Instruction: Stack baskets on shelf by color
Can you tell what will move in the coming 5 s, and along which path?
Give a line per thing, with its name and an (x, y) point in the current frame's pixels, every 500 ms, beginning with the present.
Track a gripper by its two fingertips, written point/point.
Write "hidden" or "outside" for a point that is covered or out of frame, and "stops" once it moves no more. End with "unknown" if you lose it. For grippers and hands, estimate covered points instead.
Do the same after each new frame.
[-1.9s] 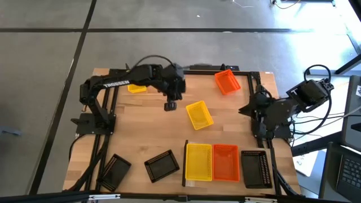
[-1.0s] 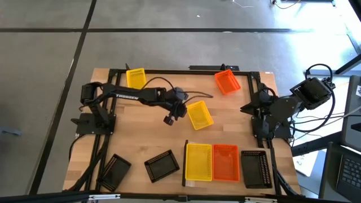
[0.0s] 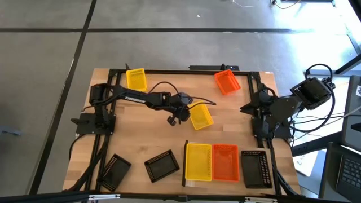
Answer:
yellow plastic basket: (200, 115) (200, 115) (200, 115) (206, 116) (210, 116) stops
robot's left gripper: (189, 113)/(188, 114) (191, 112)/(190, 114) (191, 112)/(189, 114) (191, 115)/(189, 116) (197, 113)/(196, 114) (198, 110)/(197, 112) (197, 105)/(197, 107) (193, 100)/(193, 102) stops
robot's right gripper: (240, 111)/(240, 109) (240, 111)/(240, 109) (240, 111)/(240, 109) (240, 112)/(240, 110) (240, 112)/(240, 110) (239, 111)/(240, 109) (236, 111)/(237, 110) (226, 111)/(227, 110) (219, 112)/(222, 111) stops

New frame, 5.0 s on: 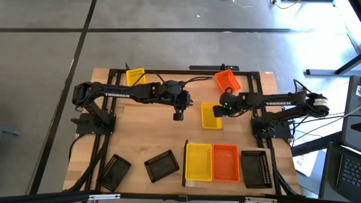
yellow plastic basket: (212, 116) (211, 116) (210, 116) (210, 112) (213, 109) (215, 106) (212, 99) (207, 87) (201, 79) (197, 77) (195, 77)
robot's left gripper: (193, 102)/(193, 104) (193, 102)/(193, 104) (193, 102)/(193, 104) (191, 108)/(191, 110) (185, 105)/(185, 107) (184, 103)/(184, 106) (182, 95)/(182, 97) (185, 95)/(185, 97) (186, 80)/(187, 82) (182, 74)/(183, 76) (181, 73)/(183, 75)
robot's right gripper: (219, 114)/(222, 113) (215, 112)/(217, 112) (215, 110)/(216, 110) (211, 104)/(211, 104) (211, 97)/(211, 97) (211, 95)/(211, 95) (208, 92)/(208, 92) (209, 72)/(209, 72) (203, 67)/(203, 67) (199, 66)/(199, 66) (198, 66)/(198, 66)

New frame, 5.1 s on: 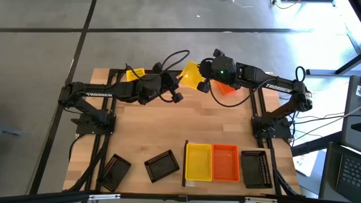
yellow plastic basket: (195, 77) (195, 77) (194, 76) (192, 77) (192, 78) (191, 83) (190, 91) (186, 110) (187, 125) (189, 140) (203, 148)
robot's left gripper: (181, 73)/(183, 75) (183, 73)/(184, 76) (182, 71)/(184, 73) (181, 67)/(182, 70) (181, 69)/(181, 69) (182, 70)/(182, 70) (183, 78)/(183, 78) (181, 96)/(181, 96) (181, 113)/(181, 113) (187, 126)/(187, 126) (199, 136)/(199, 136)
robot's right gripper: (198, 66)/(198, 66) (198, 66)/(198, 66) (198, 66)/(198, 66) (196, 68)/(196, 68) (196, 70)/(196, 69) (194, 75)/(196, 70) (205, 73)/(208, 67) (215, 87)/(216, 80) (222, 110)/(219, 103) stops

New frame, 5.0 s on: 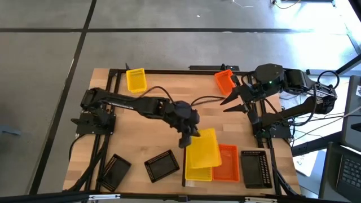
yellow plastic basket: (203, 148) (201, 151) (200, 157) (199, 160) (199, 160) (199, 161) (199, 163) stops
robot's left gripper: (199, 136)/(199, 136) (201, 138)/(201, 138) (199, 145)/(199, 145) (198, 146)/(198, 146) (198, 146)/(198, 146) (198, 147)/(198, 147) (198, 146)/(198, 148) (199, 144)/(199, 147) (186, 127)/(186, 130) (161, 128)/(161, 131) (155, 134)/(156, 136)
robot's right gripper: (223, 111)/(220, 105) (224, 112)/(221, 106) (224, 112)/(221, 106) (224, 112)/(221, 106) (224, 112)/(221, 106) (224, 112)/(221, 106) (224, 112)/(221, 106) (224, 112)/(221, 106) (229, 112)/(226, 106) (233, 113)/(230, 106) (235, 115)/(232, 109)

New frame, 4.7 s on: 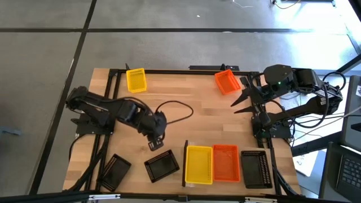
robot's left gripper: (158, 133)/(159, 135) (152, 135)/(153, 138) (155, 150)/(156, 152) (156, 153)/(157, 155) (158, 155)/(159, 157) (159, 156)/(160, 158) (159, 156)/(160, 158) (161, 154)/(162, 156) stops

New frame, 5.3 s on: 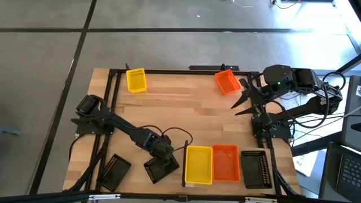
black plastic basket: (161, 167) (162, 168) (162, 170) (162, 170) (158, 155) (161, 129) (168, 101) (170, 98) stops
robot's left gripper: (162, 154)/(163, 156) (163, 156)/(164, 158) (163, 157)/(164, 159) (163, 157)/(164, 158) (159, 148)/(159, 148) (154, 114)/(154, 114) (165, 90)/(165, 90) (166, 86)/(166, 86) (167, 86)/(167, 86) (168, 88)/(168, 88) (169, 89)/(170, 90)
robot's right gripper: (234, 115)/(231, 109) (234, 115)/(231, 109) (234, 115)/(231, 109) (234, 115)/(231, 109) (234, 115)/(231, 109) (228, 107)/(226, 101) (203, 96)/(203, 89) (184, 91)/(185, 85) (180, 90)/(182, 85) (178, 86)/(179, 83) (178, 84)/(178, 84)

